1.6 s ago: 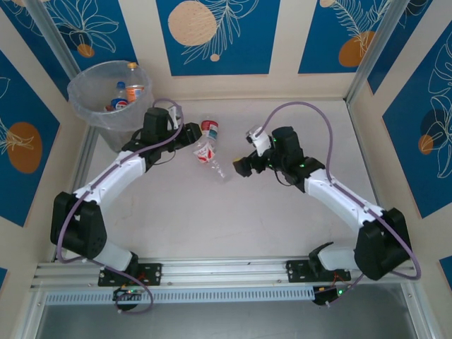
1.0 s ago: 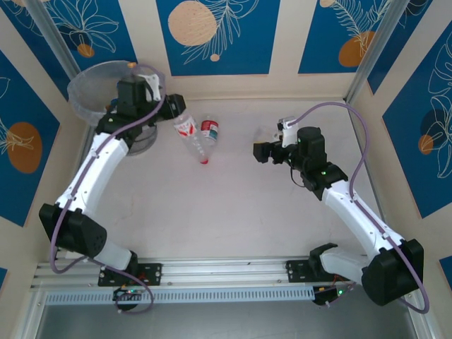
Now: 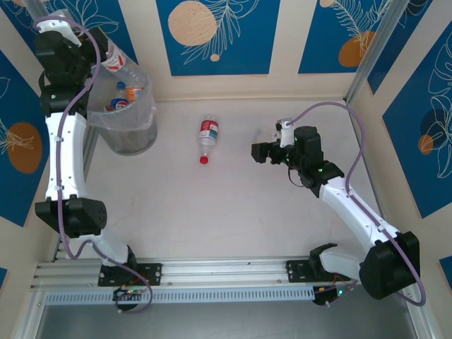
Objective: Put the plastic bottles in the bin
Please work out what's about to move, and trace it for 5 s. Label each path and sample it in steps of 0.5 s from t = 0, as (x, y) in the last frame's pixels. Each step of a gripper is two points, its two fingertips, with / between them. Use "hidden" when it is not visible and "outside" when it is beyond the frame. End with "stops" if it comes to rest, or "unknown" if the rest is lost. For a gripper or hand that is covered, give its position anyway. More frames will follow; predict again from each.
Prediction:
clear bottle with silver and red cola label: (120, 65) (118, 81) (116, 97) (115, 100) hidden hidden hidden (115, 100) stops
clear bottle with white label: (275, 141) (275, 141) (275, 141) (275, 141) (275, 141) (275, 141) (275, 141) (274, 141) (273, 141) (272, 143) (264, 148)
robot's left gripper: (87, 36)/(97, 31) (74, 52)/(87, 48) (82, 71)/(102, 64) (90, 95)/(115, 83) (126, 95)/(152, 88) (137, 107)/(162, 102) (136, 120)/(160, 114) (135, 122)/(159, 114) (134, 125)/(158, 117) (139, 127)/(162, 120) (170, 132)/(190, 126)
robot's right gripper: (255, 145)/(277, 140) (253, 148)/(275, 144) (253, 148)/(275, 144) (249, 146)/(271, 144) (260, 141)/(282, 140) (274, 143)/(294, 137) (281, 148)/(298, 139) (280, 154)/(293, 143) (275, 157)/(287, 146) (277, 157)/(286, 149) (271, 161)/(283, 153)

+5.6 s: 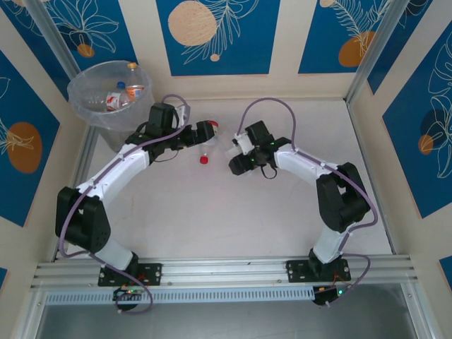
clear bottle with white label: (239, 155) (221, 153) (210, 150) (209, 148) (208, 146) (197, 129) (160, 100) (108, 77) (105, 95) (102, 98) (100, 101)
robot's left gripper: (195, 139)/(214, 132) (200, 139)/(218, 132) (196, 139)/(214, 131) (202, 135)/(213, 131) (204, 132)/(213, 129) (188, 117)/(197, 114) (139, 66)/(149, 62) (85, 61)/(97, 54) (89, 86)/(109, 70) (70, 84)/(93, 66) (72, 100)/(95, 81)
robot's right gripper: (235, 167)/(248, 160) (215, 169)/(229, 162) (207, 164)/(221, 156) (205, 164)/(219, 157) (202, 165)/(221, 154) (231, 152)/(253, 143) (248, 147)/(270, 145) (242, 150)/(263, 148) (235, 150)/(255, 148) (216, 155)/(238, 156) (201, 161)/(220, 162)

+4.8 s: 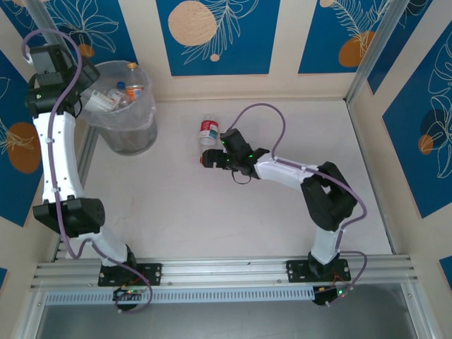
water bottle with red cap and red label: (208, 138) (208, 138) (203, 131) (192, 112) (181, 111) (176, 106) (155, 89) (123, 65) (112, 67) (115, 69) (120, 71)
robot's left gripper: (61, 89)/(86, 70) (87, 103)/(108, 85) (141, 112)/(164, 101) (178, 123)/(194, 114) (188, 112)/(199, 107) (189, 109)/(197, 106) (172, 93)/(180, 89) (116, 60)/(127, 52) (105, 67)/(118, 59) (96, 78)/(119, 65) (95, 134)/(121, 122)
robot's right gripper: (207, 159)/(227, 159) (198, 157)/(212, 157) (207, 157)/(213, 156) (200, 145)/(205, 143) (192, 148)/(196, 146) (192, 147)/(195, 146) (199, 141)/(213, 136) (213, 146)/(229, 142) (215, 148)/(232, 144) (221, 146)/(241, 141) (296, 150)/(321, 156)

